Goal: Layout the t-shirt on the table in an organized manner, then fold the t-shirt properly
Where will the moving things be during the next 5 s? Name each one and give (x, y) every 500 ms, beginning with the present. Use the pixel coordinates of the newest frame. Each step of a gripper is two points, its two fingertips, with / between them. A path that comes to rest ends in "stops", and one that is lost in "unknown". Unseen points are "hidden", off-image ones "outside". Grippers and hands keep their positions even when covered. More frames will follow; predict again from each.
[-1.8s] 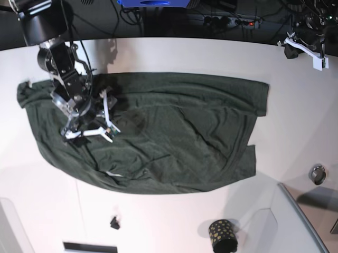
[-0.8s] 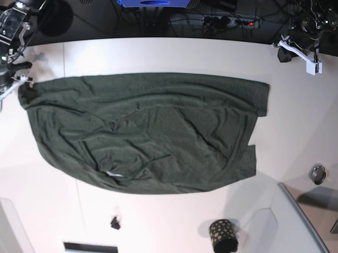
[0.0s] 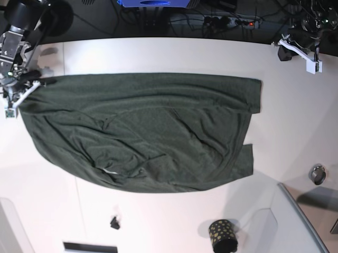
dark green t-shirt: (143, 129) (143, 129) (143, 129) (143, 129) (143, 129) (143, 129) (143, 129) (143, 128) (143, 128) (143, 119) (144, 113)
robot's left gripper: (280, 58)/(280, 58) (277, 64)/(265, 66) (262, 81)/(244, 88) (256, 86)/(240, 95) (239, 88)/(233, 92) (235, 86)/(235, 86) (235, 85)/(235, 85) (238, 83)/(238, 83) (238, 83)/(238, 83) (239, 83)/(239, 83) (249, 73)/(249, 73)
robot's right gripper: (25, 102)/(24, 102) (23, 107)/(9, 101) (31, 77)/(20, 68) (35, 76)/(26, 66) (33, 92)/(24, 82) (25, 97)/(19, 85) (27, 106)/(21, 93) (29, 109)/(23, 96) (33, 105)/(26, 94) (37, 95)/(37, 94) (28, 86)/(27, 85)

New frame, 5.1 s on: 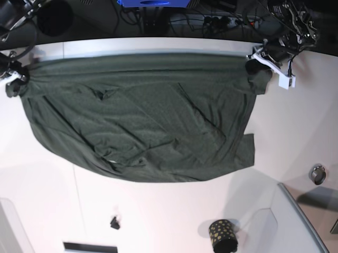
dark green t-shirt: (144, 113) (144, 109) (144, 107) stops
robot's left gripper: (249, 68)/(249, 68) (248, 64)/(247, 64) (256, 62)/(249, 63) (286, 50)/(265, 59) (255, 105)/(231, 102) (248, 100)/(233, 98) (248, 99)/(233, 96) (248, 99)/(233, 96) (248, 97)/(232, 94) (248, 97)/(232, 94) (246, 89)/(231, 87)
robot's right gripper: (26, 84)/(26, 84) (26, 82)/(25, 82) (32, 83)/(20, 72) (4, 90)/outside (35, 153)/(19, 149) (50, 151)/(34, 145) (44, 145)/(39, 143) (45, 145)/(45, 145) (42, 153)/(42, 153) (36, 157)/(34, 157) (69, 165)/(54, 167)

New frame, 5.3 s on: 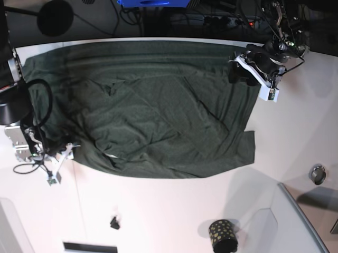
robot's right gripper: (72, 155)/(57, 157) (62, 162)/(61, 162) (61, 172)/(61, 172) (66, 148)/(65, 148) (81, 151)/(62, 156) (120, 168)/(104, 173) (116, 166)/(100, 170) (111, 166)/(111, 166) (127, 176)/(126, 177) (115, 204)/(115, 204) (87, 195)/(86, 195)

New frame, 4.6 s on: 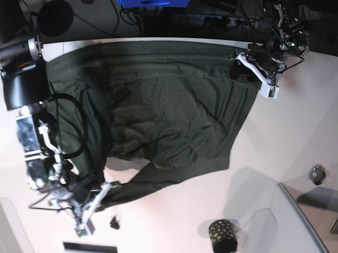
dark green t-shirt: (142, 110) (139, 107) (144, 98) stops
robot's left gripper: (246, 78)/(232, 76) (247, 79)/(233, 77) (252, 78)/(237, 76) (256, 79)/(241, 78) (256, 76)/(241, 75) (256, 76)/(241, 75) (256, 77)/(241, 75) (256, 77)/(241, 75) (256, 77)/(242, 75) (256, 77)/(242, 75) (262, 77)/(247, 76)
robot's right gripper: (107, 208)/(106, 208) (82, 196)/(82, 196) (80, 133)/(80, 134) (87, 107)/(70, 116) (128, 153)/(112, 161) (122, 152)/(121, 153) (126, 170)/(124, 170) (129, 160)/(113, 167) (122, 164)/(105, 167) (124, 166)/(115, 168) (133, 173)/(108, 178)

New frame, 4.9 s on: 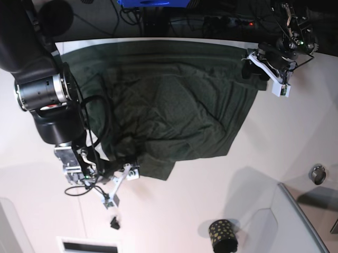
robot's left gripper: (259, 77)/(244, 76) (267, 73)/(252, 73) (266, 73)/(252, 73) (268, 76)/(254, 76) (272, 97)/(257, 96) (252, 134)/(237, 132) (239, 123)/(225, 120) (246, 117)/(232, 114) (251, 116)/(236, 114) (270, 126)/(255, 125) (242, 126)/(227, 121)
robot's right gripper: (137, 175)/(111, 181) (116, 168)/(111, 168) (124, 193)/(123, 193) (138, 190)/(137, 190) (155, 118)/(147, 124) (35, 158)/(19, 158) (59, 148)/(43, 148) (53, 141)/(43, 140) (36, 151)/(35, 150) (46, 159)/(25, 158) (58, 143)/(41, 143)

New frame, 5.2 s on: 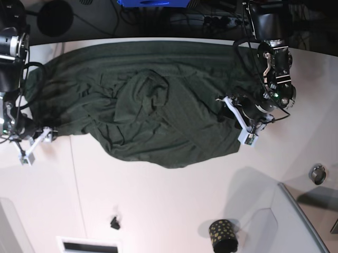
dark green t-shirt: (146, 99) (144, 100) (141, 103) (139, 104) (139, 104) (139, 104) (139, 104) (134, 102) (133, 99) stops
robot's left gripper: (236, 124)/(221, 119) (240, 114)/(225, 110) (241, 116)/(227, 112) (241, 126)/(226, 122) (253, 146)/(231, 150) (231, 147)/(214, 153) (231, 142)/(230, 142) (198, 121)/(197, 121) (196, 100)/(195, 100) (213, 121)/(194, 100) (235, 126)/(212, 124)
robot's right gripper: (56, 139)/(40, 139) (40, 143)/(39, 143) (29, 145)/(28, 145) (58, 169)/(45, 170) (60, 150)/(47, 151) (59, 146)/(46, 147) (61, 146)/(48, 147) (61, 145)/(48, 146) (61, 145)/(48, 146) (63, 138)/(51, 139) (62, 138)/(50, 139)

